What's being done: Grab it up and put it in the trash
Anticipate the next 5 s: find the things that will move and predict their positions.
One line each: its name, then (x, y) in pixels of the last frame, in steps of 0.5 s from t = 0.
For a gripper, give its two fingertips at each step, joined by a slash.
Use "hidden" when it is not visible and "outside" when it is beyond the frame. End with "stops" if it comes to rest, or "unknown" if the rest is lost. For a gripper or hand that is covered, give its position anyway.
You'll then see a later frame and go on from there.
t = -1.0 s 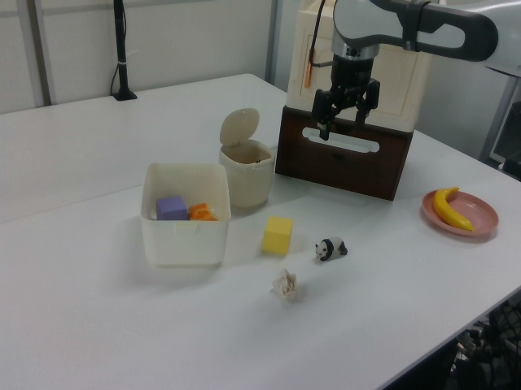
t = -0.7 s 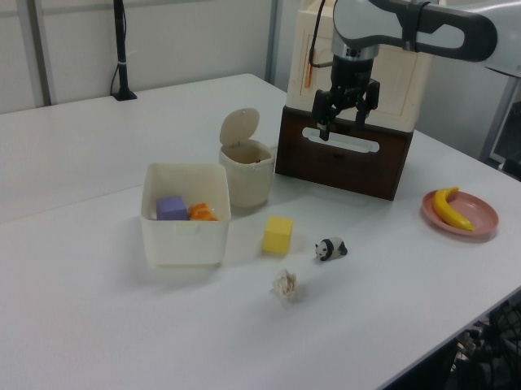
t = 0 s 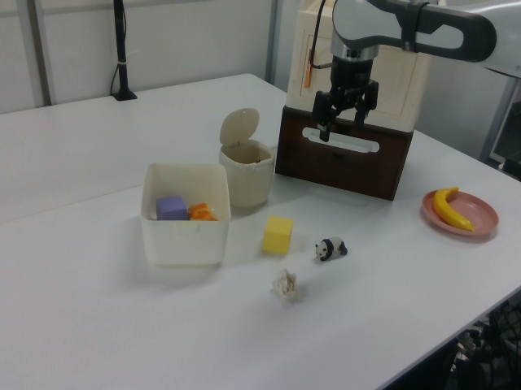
crumpled white paper ball: (285, 284) (285, 284) (285, 284) (285, 284) (285, 284) (285, 284) (284, 283) (278, 257) (264, 180) (256, 142) (254, 139)
gripper: (357, 130)/(325, 139) (355, 131)/(324, 140) (359, 139)/(330, 150) (356, 152)/(328, 163) (334, 197)/(308, 213) (310, 244)/(284, 262) (296, 279)/(279, 294) (278, 268)/(274, 271) (273, 170)/(269, 171) (256, 145)/(252, 146) (262, 136)/(248, 136)

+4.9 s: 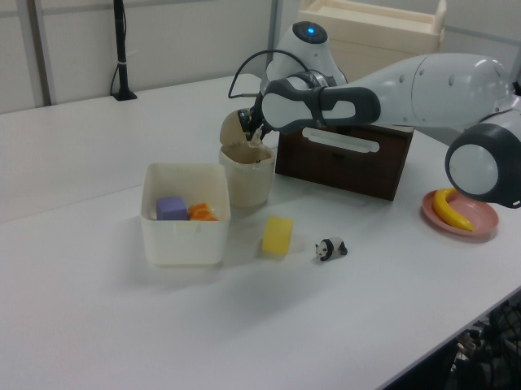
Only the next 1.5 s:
gripper: (260, 137)/(249, 137) (279, 131)/(246, 131) (334, 129)/(300, 135) (347, 131)/(313, 136)

